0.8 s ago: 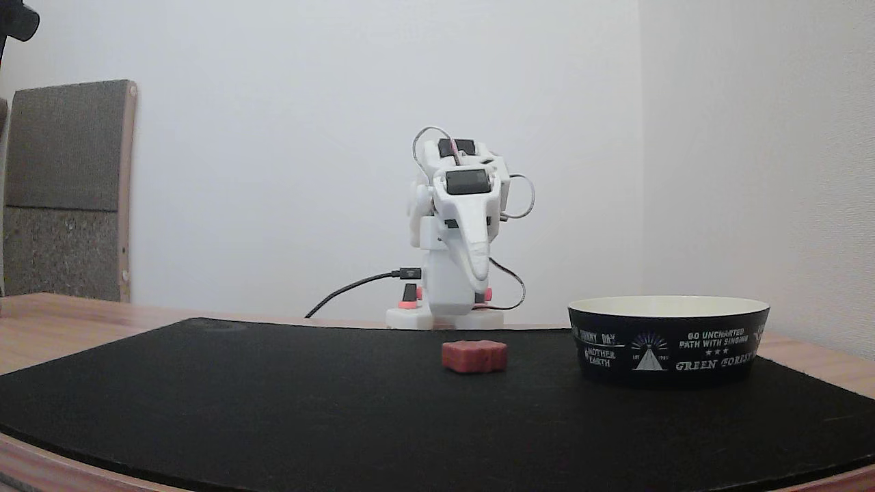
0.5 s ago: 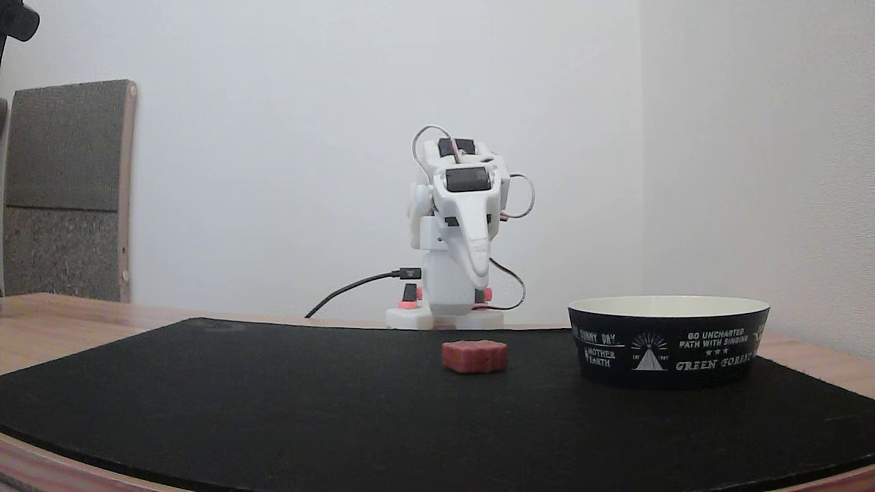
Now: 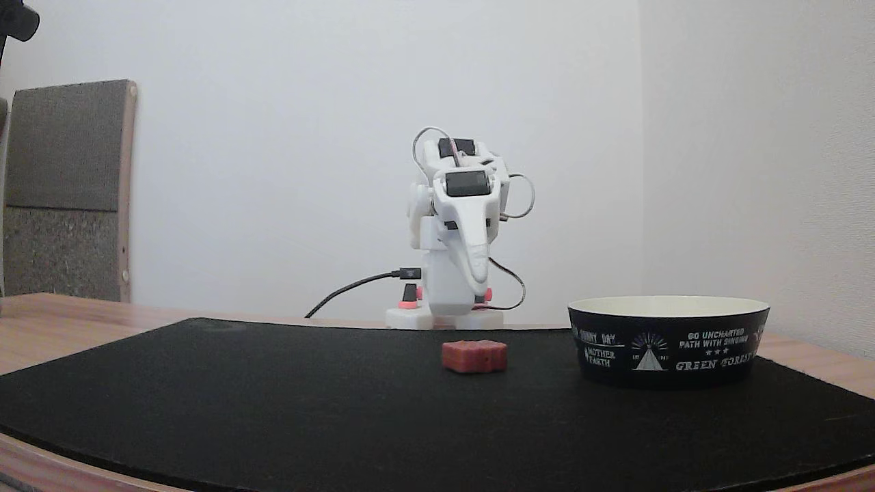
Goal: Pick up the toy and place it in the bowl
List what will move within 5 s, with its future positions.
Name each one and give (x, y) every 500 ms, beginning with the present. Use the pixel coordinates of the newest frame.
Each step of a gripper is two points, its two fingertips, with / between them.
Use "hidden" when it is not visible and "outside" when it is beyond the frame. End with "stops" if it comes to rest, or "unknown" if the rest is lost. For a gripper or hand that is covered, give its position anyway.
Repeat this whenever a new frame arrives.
red toy block: (474, 357) (474, 357) (474, 357) (474, 357) (474, 357) (474, 357) (506, 324) (584, 243) (634, 291) hidden hidden
white robot gripper: (481, 291)/(481, 279) (480, 293)/(481, 281) (478, 294)/(479, 239) (468, 283)/(491, 261) (458, 307)/(502, 316) (456, 346)/(506, 362) (487, 328)/(537, 340) (561, 256)/(612, 249) (575, 260)/(611, 240) (504, 247)/(509, 234) (484, 299)/(486, 287)

